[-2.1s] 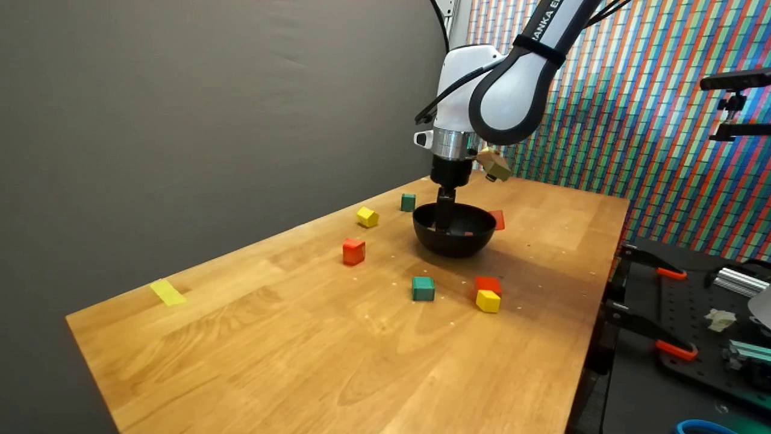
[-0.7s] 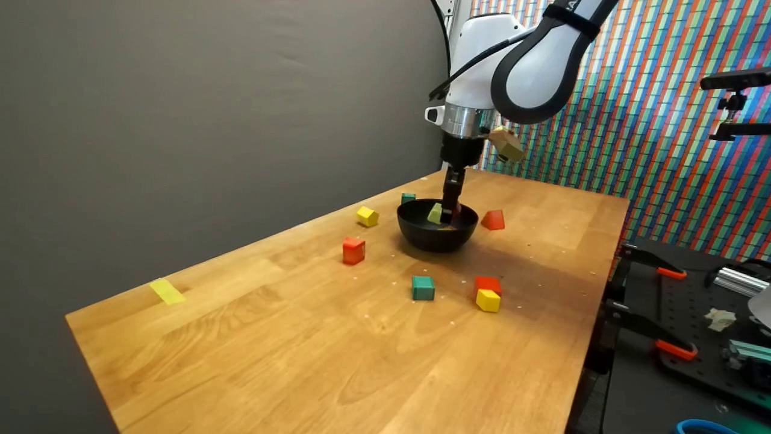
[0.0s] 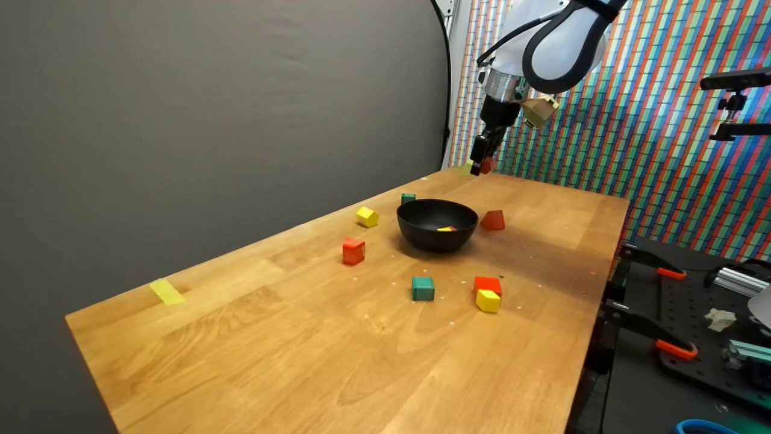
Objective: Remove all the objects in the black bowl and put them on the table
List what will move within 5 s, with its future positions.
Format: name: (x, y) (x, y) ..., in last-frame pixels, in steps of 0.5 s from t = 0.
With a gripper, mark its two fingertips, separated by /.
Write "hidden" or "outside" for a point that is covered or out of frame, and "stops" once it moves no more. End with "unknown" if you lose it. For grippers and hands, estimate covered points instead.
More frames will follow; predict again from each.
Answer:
pale yellow block: (470, 166) (477, 179) (476, 199) (476, 213) stops
rounded red block: (485, 165) (491, 180) (504, 192) (513, 200) stops
gripper: (484, 165)/(474, 175) (491, 179)/(480, 189) (488, 196)/(472, 207) (488, 186)/(470, 197) (476, 169)/(461, 178) (468, 186)/(453, 195) (448, 207)/(430, 214) (461, 224)/(443, 233) (456, 232)/(438, 242) (457, 245)/(447, 251) (456, 247)/(454, 248)

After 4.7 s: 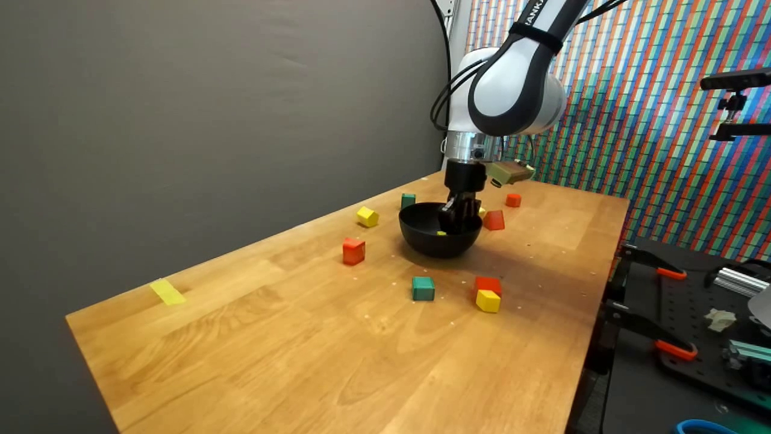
gripper: (456, 248)/(451, 251) (456, 241)/(453, 242) (454, 224)/(443, 232) (459, 225)/(443, 241) (454, 225)/(442, 244) (449, 233)/(438, 253) (445, 233)/(435, 254) (442, 238)/(435, 252) (448, 226)/(447, 227) (452, 222)/(444, 229) (465, 228)/(449, 241)

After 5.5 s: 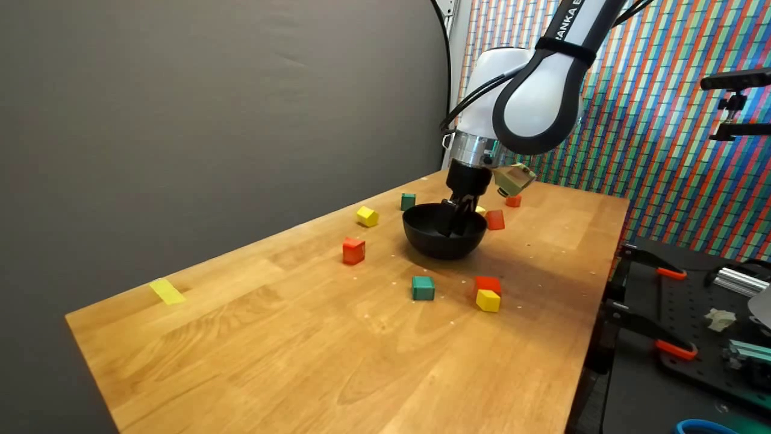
narrow red block: hidden hidden hidden hidden hidden (518, 233) (523, 258) stops
gripper: (456, 236)/(441, 250) (454, 242)/(444, 255) (448, 246)/(444, 252) (452, 229)/(447, 235) (501, 222)/(496, 227) (530, 232)/(522, 238) (530, 219)/(514, 231) (503, 191)/(487, 202) (470, 207)/(453, 219) (438, 225)/(421, 236) (435, 243)/(416, 252)

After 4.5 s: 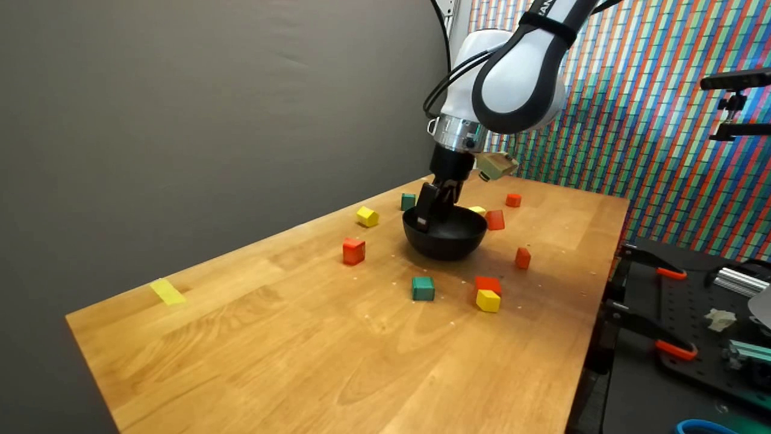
gripper: (439, 223)/(422, 235) (435, 242)/(416, 252) (439, 241)/(419, 249) (437, 242)/(423, 248) (435, 242)/(425, 247) (449, 204)/(442, 212) (455, 180)/(445, 190) (452, 199)/(440, 214) (440, 220)/(429, 238) (432, 234)/(425, 245) (427, 223)/(422, 232)

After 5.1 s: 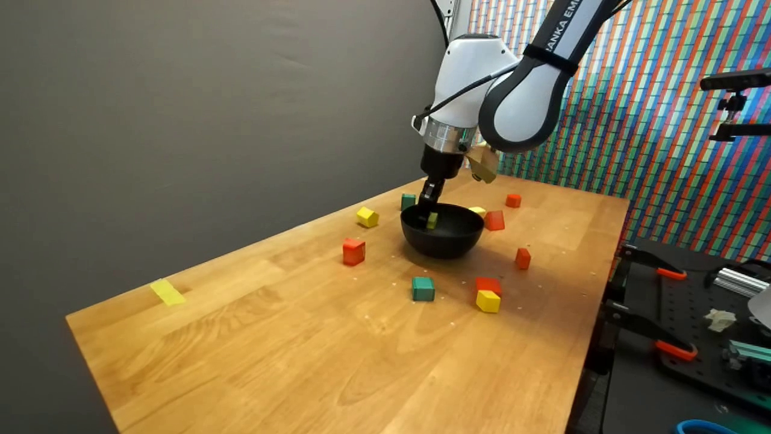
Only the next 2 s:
flat yellow block: (430, 221) (377, 189) (349, 241) (345, 272) (345, 274)
gripper: (424, 217)/(420, 226) (370, 176)/(368, 189) (333, 241)/(334, 257) (341, 244)/(346, 267) (359, 188)/(370, 215)

